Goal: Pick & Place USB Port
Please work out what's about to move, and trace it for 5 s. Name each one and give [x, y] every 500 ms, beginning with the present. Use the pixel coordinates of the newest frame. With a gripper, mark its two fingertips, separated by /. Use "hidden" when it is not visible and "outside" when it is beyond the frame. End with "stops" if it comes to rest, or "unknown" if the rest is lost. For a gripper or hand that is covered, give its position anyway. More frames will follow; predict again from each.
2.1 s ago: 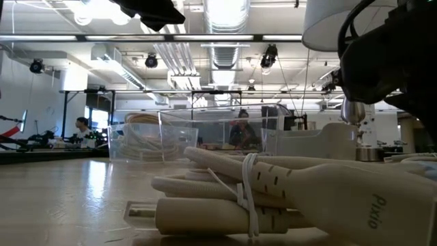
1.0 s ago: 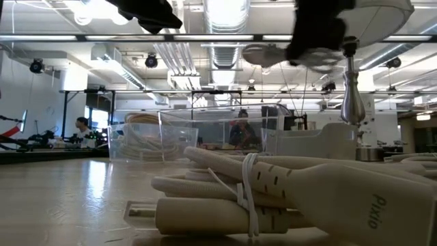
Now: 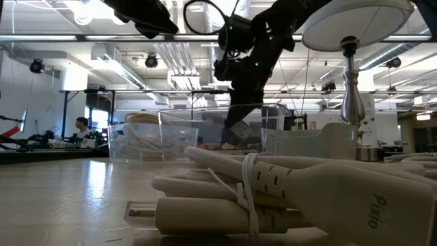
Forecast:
grey bundled USB cable: [234, 134] [231, 150] [240, 156] stops
robot's right gripper: [227, 126]/[228, 127] [225, 148]/[226, 148] [234, 142]/[235, 141] [242, 101]/[244, 104] [309, 78]/[311, 84] outside outside outside outside outside outside

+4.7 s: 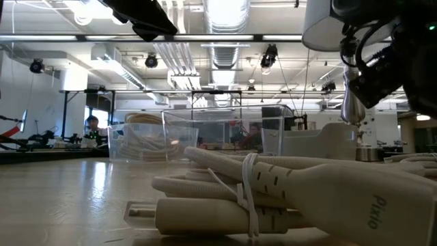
white coiled cable: [420, 163] [420, 163] [420, 162] [401, 146] [325, 86] [304, 90] [310, 107] [317, 124] [321, 135] [321, 137] [321, 139]
beige plastic bin: [310, 144] [310, 144] [310, 144] [310, 144] [310, 144] [311, 144] [316, 144] [321, 144] stops
robot's right gripper: outside outside outside outside [307, 61]/[308, 61] [294, 91]/[295, 91] [303, 122]/[304, 122] [307, 129]/[312, 126] [286, 110]/[292, 107] [273, 88]/[280, 90] [268, 46]/[273, 59]

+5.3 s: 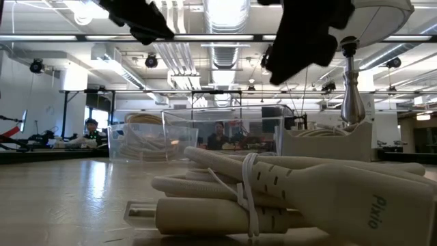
white coiled cable: [321, 140] [321, 140] [321, 140] hidden [321, 140] [321, 140] [321, 141] [314, 141] [308, 141] [306, 141] [303, 141]
white Pixio HDMI cable: [290, 195] [290, 195] [306, 195] [341, 149] [331, 92] [322, 83] [332, 107] [321, 112] [312, 118] [314, 128] [311, 130]
beige plastic bin: [324, 144] [324, 144] [324, 144] [324, 144] [324, 144] [324, 144] [324, 144] [316, 144] [309, 144] [306, 144] [302, 144]
robot's left gripper: [171, 34]/[168, 30] [159, 61]/[155, 57] stops
robot's right gripper: [271, 70]/[274, 81] [293, 139]/[295, 145] [296, 187]/[297, 186] [306, 135]/[306, 136] [331, 75]/[331, 75] [328, 62]/[328, 62] [342, 92]/[343, 91] [325, 112]/[325, 111] [316, 94]/[317, 94] [320, 115]/[321, 114] [317, 117]/[319, 116]

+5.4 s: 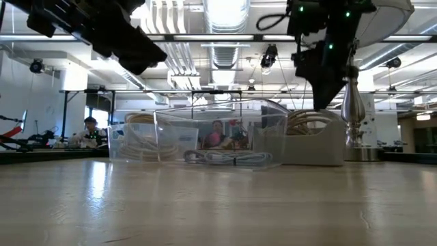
robot's left gripper: [162, 58]/[158, 54] [147, 26]/[145, 23] [116, 28]/[114, 25] [104, 40]/[102, 38] [105, 54]/[101, 52] [104, 56]/[101, 55] stops
robot's right gripper: [317, 112]/[321, 110] [303, 66]/[305, 67] [304, 24]/[301, 30] [321, 47]/[317, 52] [328, 57]/[325, 61] [330, 62]/[327, 65] [331, 68]/[328, 70] stops

